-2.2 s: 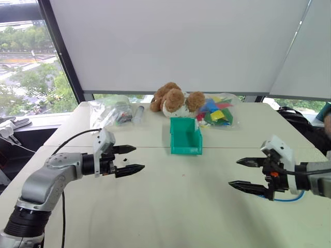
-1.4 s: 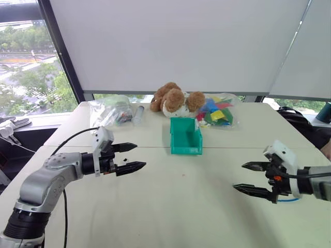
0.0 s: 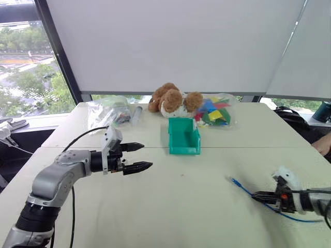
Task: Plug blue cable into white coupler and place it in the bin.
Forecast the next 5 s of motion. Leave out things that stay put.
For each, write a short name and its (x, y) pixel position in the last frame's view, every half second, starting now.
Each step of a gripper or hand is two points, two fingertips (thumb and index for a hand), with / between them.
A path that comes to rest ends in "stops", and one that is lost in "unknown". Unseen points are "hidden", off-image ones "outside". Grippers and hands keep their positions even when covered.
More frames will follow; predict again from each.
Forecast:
blue cable: (272, 207) (210, 192) (191, 193) (190, 192) (190, 192) (194, 162) (198, 139) (201, 138) (202, 134) (200, 124) (198, 119)
left gripper: (144, 146)/(153, 164) (149, 149)/(156, 168) (151, 163)/(154, 185) (158, 178)/(157, 201) (162, 188)/(160, 197) (166, 165)/(165, 170) (169, 146)/(169, 151) (173, 147)/(172, 151) (170, 144)/(172, 153) (132, 142)/(140, 158) (117, 152)/(129, 165)
right gripper: (252, 194)/(251, 197) (194, 188)/(194, 191) (180, 179)/(181, 195) (192, 171)/(191, 196) (199, 171)/(196, 197) (193, 164)/(184, 180) (180, 152)/(170, 158) (174, 142)/(169, 146) (173, 141)/(170, 144) (167, 145)/(167, 148) (163, 145)/(165, 148)
human hand: (312, 145)/(317, 154) (306, 139)/(310, 146) (301, 135)/(305, 142) (301, 134)/(305, 140) (303, 135)/(307, 142) (307, 139)/(311, 146) (310, 142)/(314, 148) outside outside (304, 138)/(308, 145) (298, 133)/(303, 139)

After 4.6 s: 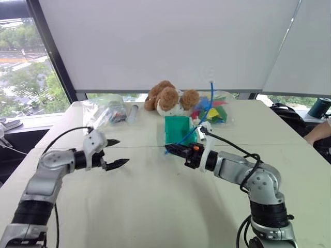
blue cable: (199, 121) (198, 119) (201, 116) (191, 128) (180, 142) (175, 147) (174, 151) (176, 156) (173, 158) (177, 149) (192, 100)
white coupler: (124, 162) (124, 162) (124, 162) (157, 173) (175, 181) (176, 182) (177, 183) (178, 183) (177, 184) (175, 183) (179, 138)
left gripper: (121, 142)/(130, 159) (117, 154)/(129, 167) (124, 159)/(131, 163) (162, 172)/(165, 178) (181, 182)/(182, 189) (182, 183)/(183, 191) (182, 184)/(183, 191) (183, 184)/(184, 191) (182, 184)/(183, 191) (175, 175)/(176, 190) (152, 154)/(159, 170)
right gripper: (165, 146)/(166, 149) (163, 145)/(164, 148) (165, 144)/(166, 147) (169, 157)/(169, 161) (171, 169)/(170, 173) (171, 173)/(170, 177) (171, 174)/(170, 178) (174, 175)/(173, 179) (172, 177)/(172, 181) (173, 172)/(173, 176) (179, 128)/(181, 132)
human hand: (304, 138)/(308, 145) (297, 131)/(302, 137) (301, 130)/(301, 135) (299, 130)/(302, 135) (302, 134)/(306, 140) outside outside outside (309, 142)/(313, 148) (303, 138)/(306, 144) (306, 140)/(310, 146)

